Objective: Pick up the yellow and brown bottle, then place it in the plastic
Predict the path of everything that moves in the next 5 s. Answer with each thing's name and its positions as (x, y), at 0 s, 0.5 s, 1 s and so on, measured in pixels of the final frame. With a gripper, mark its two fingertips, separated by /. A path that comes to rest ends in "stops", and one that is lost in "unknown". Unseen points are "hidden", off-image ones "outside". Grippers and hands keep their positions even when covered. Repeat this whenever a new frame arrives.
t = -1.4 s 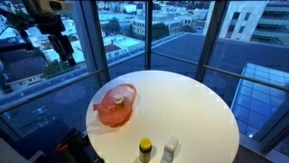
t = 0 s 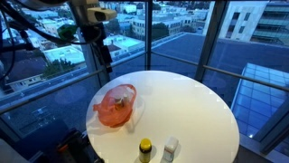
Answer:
yellow and brown bottle: (145, 151) (145, 151) (145, 151) (145, 151) (145, 151) (145, 151) (145, 151) (145, 151) (147, 152) (147, 136) (138, 116)
gripper: (109, 73)/(103, 66) (120, 90)/(117, 78) (124, 98)/(122, 84) (126, 105)/(126, 89) (136, 125)/(138, 106) (144, 138)/(144, 118) (141, 153)/(143, 132) (141, 161)/(143, 141) (146, 159)/(145, 146) (146, 140)/(145, 130) (139, 114)/(137, 107)

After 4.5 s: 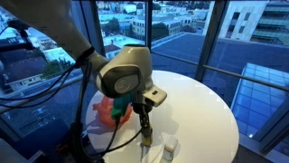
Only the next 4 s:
yellow and brown bottle: (147, 134) (137, 115) (127, 95) (122, 95) (117, 99) (114, 103) (116, 105) (118, 108) (120, 110)
gripper: (146, 138)/(145, 128) (139, 112)/(137, 105) (127, 94)/(125, 88) (118, 92)/(116, 86) (114, 98)/(112, 91) (115, 105)/(113, 99) (121, 110)/(119, 104) (122, 115)/(120, 108) (125, 113)/(120, 102)

